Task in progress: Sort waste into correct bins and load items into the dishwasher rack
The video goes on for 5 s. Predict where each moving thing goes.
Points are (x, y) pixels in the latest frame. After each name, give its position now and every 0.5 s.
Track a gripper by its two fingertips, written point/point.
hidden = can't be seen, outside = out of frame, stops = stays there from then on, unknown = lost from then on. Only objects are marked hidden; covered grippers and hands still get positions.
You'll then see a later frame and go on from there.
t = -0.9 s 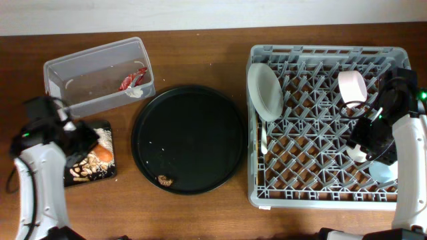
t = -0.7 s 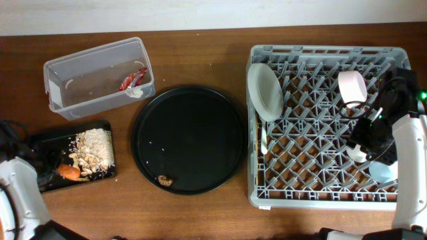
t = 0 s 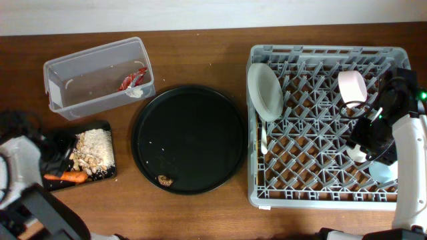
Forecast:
brown food scrap: (165, 180) (171, 184) (148, 179) (72, 161) hidden (67, 153) stops
robot's left gripper: (66, 174)/(76, 151) (157, 187)/(182, 179) (169, 180)/(169, 180) (49, 168)/(52, 163) (130, 138)/(156, 132) (95, 171)/(135, 167) (96, 173)/(136, 169) (96, 173)/(136, 169) (95, 175)/(135, 171) (110, 153)/(146, 152) (110, 153)/(146, 152)
robot's right gripper: (353, 148)/(374, 158) (353, 148)/(374, 158) (353, 148)/(374, 158) (353, 148)/(374, 158) (310, 125)/(341, 134) (327, 164)/(368, 169) (311, 150)/(350, 149) (297, 146)/(331, 143) stops

